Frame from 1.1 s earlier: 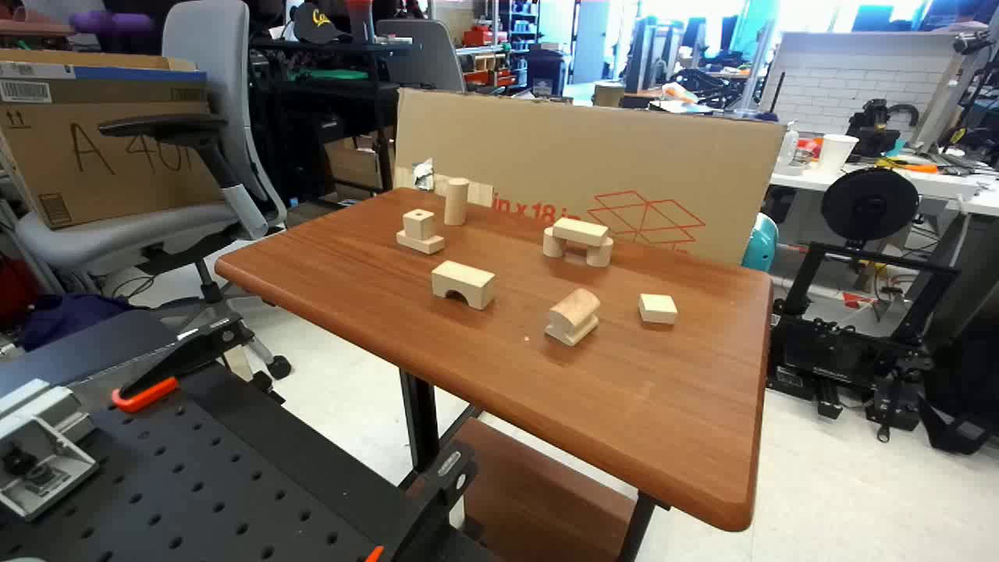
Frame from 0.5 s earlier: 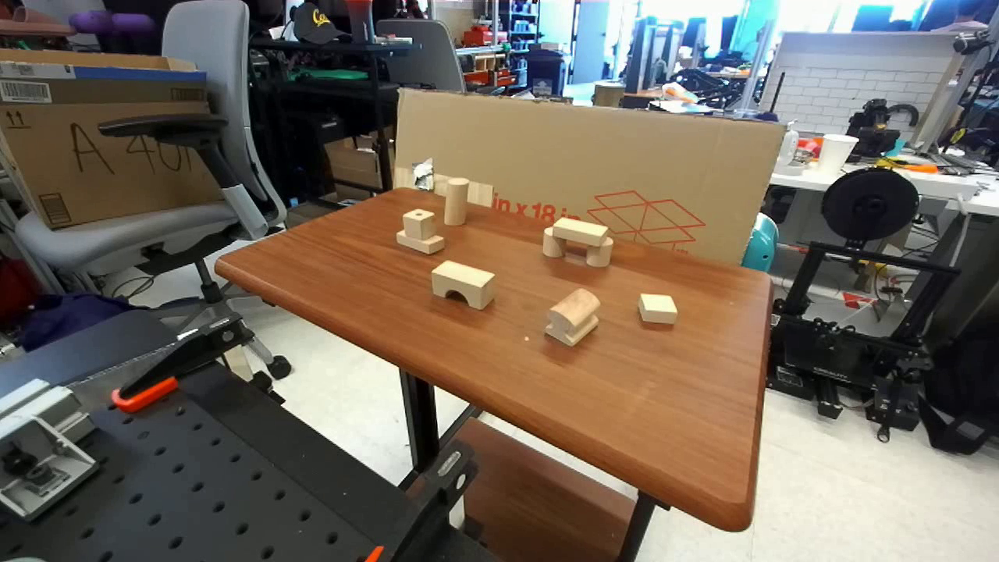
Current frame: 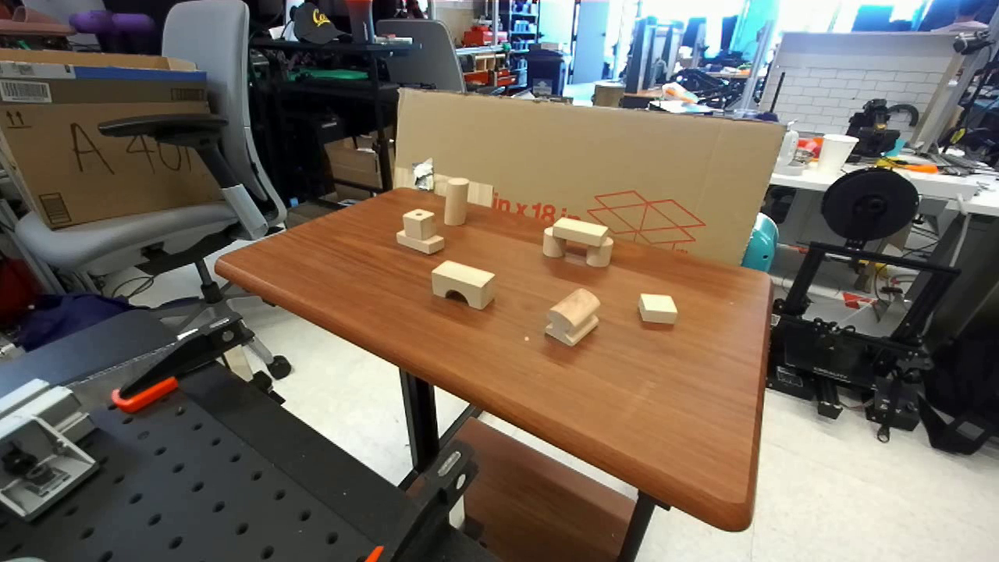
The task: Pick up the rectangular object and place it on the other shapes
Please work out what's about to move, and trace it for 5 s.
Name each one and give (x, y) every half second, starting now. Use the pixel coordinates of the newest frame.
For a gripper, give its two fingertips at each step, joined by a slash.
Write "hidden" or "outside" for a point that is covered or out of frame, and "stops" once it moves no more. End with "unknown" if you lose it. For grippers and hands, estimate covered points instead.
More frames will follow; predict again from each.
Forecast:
flat rectangular wooden block: (579, 231) (579, 231) (579, 231) (579, 231) (579, 231) (579, 231) (579, 231) (579, 231) (575, 223) (557, 200) (509, 195)
gripper: outside (489, 21)/(399, 21) (578, 94)/(500, 88) (628, 137)/(551, 127) (630, 184)/(557, 170) (617, 217)/(549, 202) (614, 230)/(547, 215) (607, 235)/(551, 224) (605, 230)/(558, 220) (585, 204)/(539, 195) (534, 199)/(490, 191)

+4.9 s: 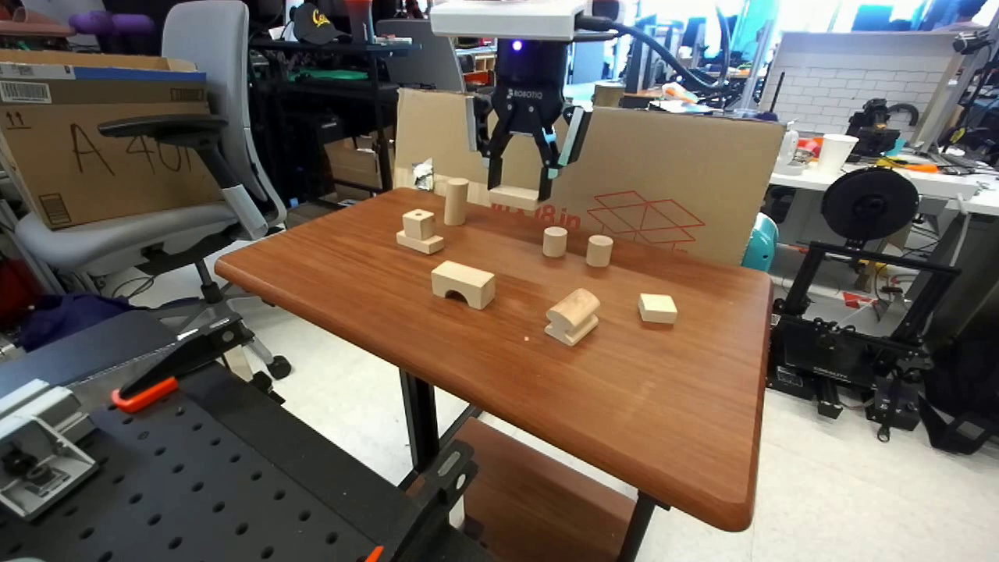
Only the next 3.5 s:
flat rectangular wooden block: (515, 197) (469, 186) (440, 186) (425, 196) (420, 202) stops
gripper: (542, 200)/(497, 192) (495, 188)/(454, 180) (464, 190)/(427, 181) (449, 199)/(412, 189) (445, 207)/(407, 197) (441, 208)/(404, 198) (448, 209)/(395, 197) (454, 183)/(400, 173)

